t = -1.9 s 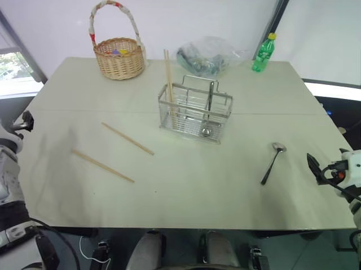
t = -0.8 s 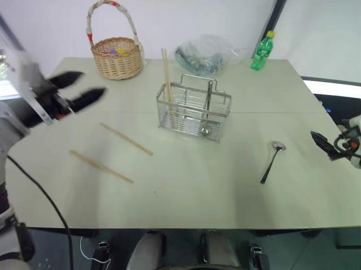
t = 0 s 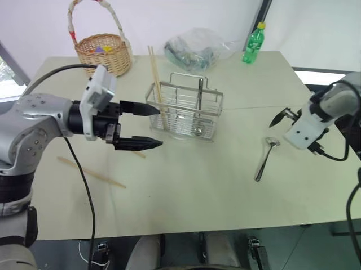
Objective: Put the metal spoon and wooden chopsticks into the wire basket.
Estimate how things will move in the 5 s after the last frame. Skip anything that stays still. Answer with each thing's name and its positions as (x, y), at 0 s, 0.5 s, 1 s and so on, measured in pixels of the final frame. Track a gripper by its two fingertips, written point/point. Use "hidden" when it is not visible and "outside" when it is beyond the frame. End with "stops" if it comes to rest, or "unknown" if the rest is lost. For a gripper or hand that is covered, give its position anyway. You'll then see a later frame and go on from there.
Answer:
metal spoon: (267, 157) (264, 156) (261, 154) (250, 152) (226, 49) (214, 72) (206, 107) (204, 115) (207, 116) stops
wooden chopstick: (92, 172) (92, 172) (92, 172) (94, 169) (95, 168) (95, 168) (95, 168) (97, 166) (101, 165) (102, 164) (88, 158)
wooden chopstick: (118, 142) (118, 142) (118, 142) (120, 140) (121, 140) (121, 140) (121, 140) (122, 139) (126, 137) stops
left gripper: (160, 112)/(163, 143) (162, 116)/(166, 148) (162, 112)/(167, 145) (158, 102)/(164, 134) (156, 89)/(161, 121) (158, 84)/(165, 115) (152, 73)/(162, 103) (80, 42)/(105, 45) (60, 120)/(86, 113) (64, 153)/(85, 143) (58, 146)/(67, 140)
right gripper: (269, 127)/(293, 141) (259, 136)/(284, 149) (261, 144)/(273, 151) (248, 148)/(251, 152) (217, 61)/(217, 65) (212, 82)/(210, 86) (222, 73)/(212, 85) (231, 81)/(226, 104) (227, 119)/(228, 145) (224, 132)/(225, 159) (224, 131)/(224, 158)

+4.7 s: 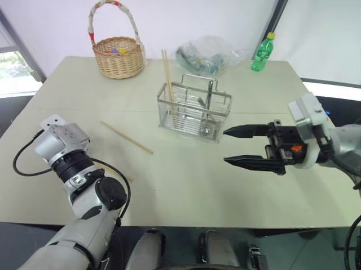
wooden chopstick: (102, 164) (80, 153) (62, 128) (77, 55) (137, 32) (164, 62) (180, 81) (180, 84) (181, 84) stops
wooden chopstick: (127, 137) (128, 137) (129, 137) (129, 137) (129, 137) (129, 137) (128, 137) (127, 137) (127, 138) (126, 139) (121, 111)
left gripper: (69, 155)/(81, 147) (50, 140)/(57, 136) (35, 103)/(38, 103) (52, 6)/(55, 9) (124, 0)/(131, 0) (151, 0)/(174, 0) (128, 11)/(161, 11) (86, 67)/(115, 63) (96, 125)/(116, 117) (104, 123)/(114, 119) (106, 119)/(109, 118)
right gripper: (223, 133)/(223, 159) (224, 131)/(224, 157) (229, 124)/(228, 150) (249, 104)/(243, 126) (259, 100)/(250, 119) (261, 98)/(251, 118) (258, 99)/(248, 119) (245, 107)/(236, 128) (233, 117)/(226, 139) (232, 120)/(225, 141) (232, 120)/(225, 141)

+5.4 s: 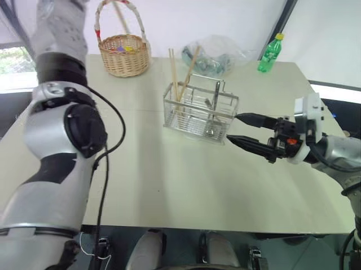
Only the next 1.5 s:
wooden chopstick: (186, 84) (181, 84) (181, 84) (178, 84)
wooden chopstick: (116, 7) (174, 42) (177, 99) (166, 99)
left gripper: outside (173, 0)/(177, 0) (169, 0)/(206, 0) (135, 5)/(162, 20)
right gripper: (234, 116)/(226, 136) (237, 114)/(228, 133) (243, 111)/(232, 129) (245, 102)/(235, 119)

